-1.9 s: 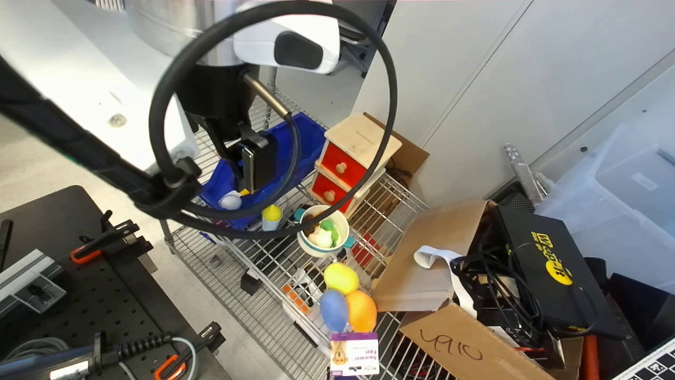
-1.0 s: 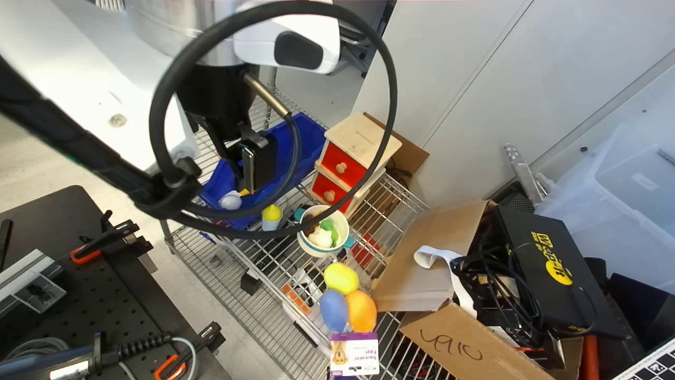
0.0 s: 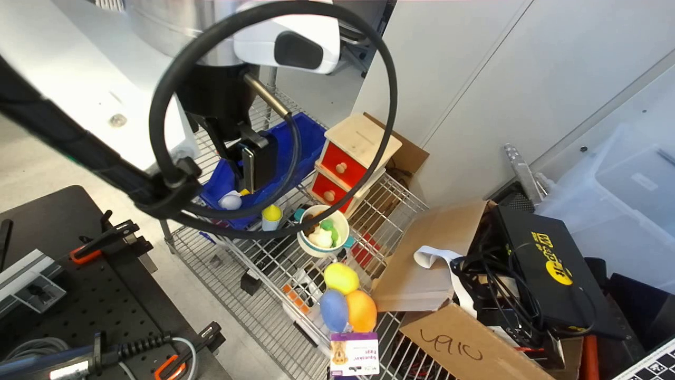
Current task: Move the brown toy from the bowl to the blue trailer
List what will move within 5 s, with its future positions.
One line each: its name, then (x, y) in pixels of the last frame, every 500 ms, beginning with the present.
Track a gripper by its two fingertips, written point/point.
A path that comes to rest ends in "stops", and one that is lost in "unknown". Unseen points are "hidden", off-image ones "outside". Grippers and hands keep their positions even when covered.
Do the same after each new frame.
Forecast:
gripper: (242, 186)/(193, 138) (242, 186)/(193, 138) (242, 186)/(193, 138) (242, 186)/(193, 138) (242, 186)/(192, 138) (253, 188)/(206, 144) (287, 205)/(248, 170) (305, 224)/(271, 192) (316, 231)/(285, 199) (317, 240)/(289, 207) (323, 249)/(301, 217)

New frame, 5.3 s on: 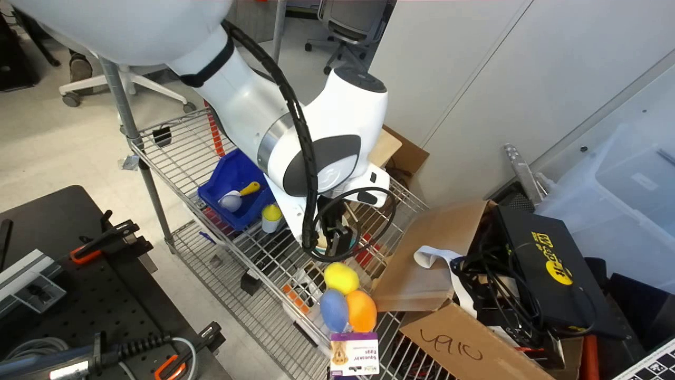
gripper: (329, 253)/(310, 221) (330, 252)/(309, 223) (333, 245)/(309, 221) (329, 234)/(304, 209) (328, 236)/(303, 212) (328, 235)/(303, 210) (333, 240)/(309, 216) (337, 238)/(314, 214) (335, 238)/(312, 215) (331, 241)/(310, 219) (324, 238)/(314, 228)

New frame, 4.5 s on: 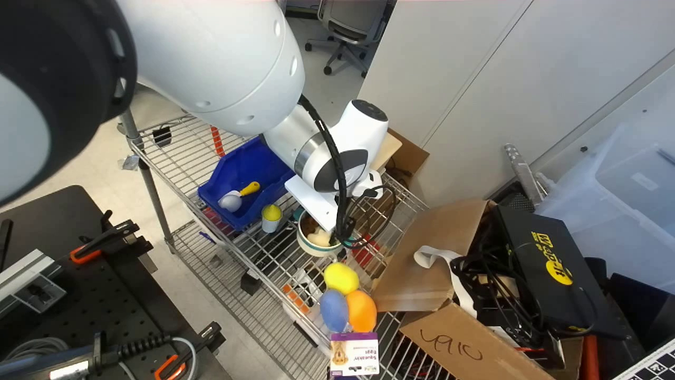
brown toy: (312, 224) (312, 225) (313, 226) (317, 223) (322, 221) (324, 206) (317, 186) (306, 170) (288, 154) (271, 149) hidden
gripper: (331, 241)/(310, 219) (323, 238)/(314, 228) (319, 235)/(319, 235) (323, 228)/(323, 228) (329, 216)/(329, 216) (327, 201)/(327, 201) (321, 178)/(320, 178) (312, 160)/(312, 159) (295, 144)/(295, 144) (274, 136)/(274, 136) (275, 140)/(261, 127)

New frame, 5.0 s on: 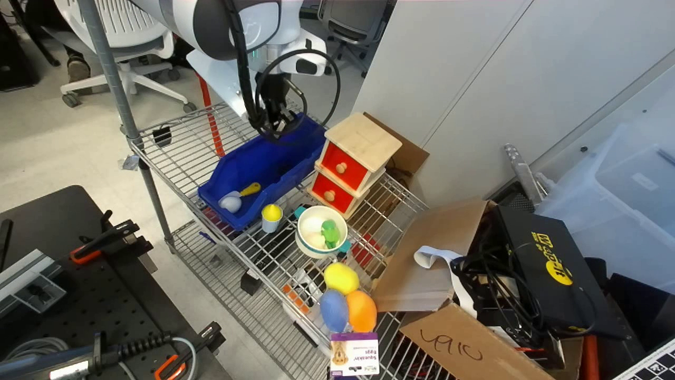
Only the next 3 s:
gripper: (275, 140)/(261, 127) (280, 149)/(254, 122) (276, 166)/(248, 138) (261, 184)/(231, 156) (254, 193)/(224, 162) (259, 205)/(231, 170) (260, 208)/(232, 173)

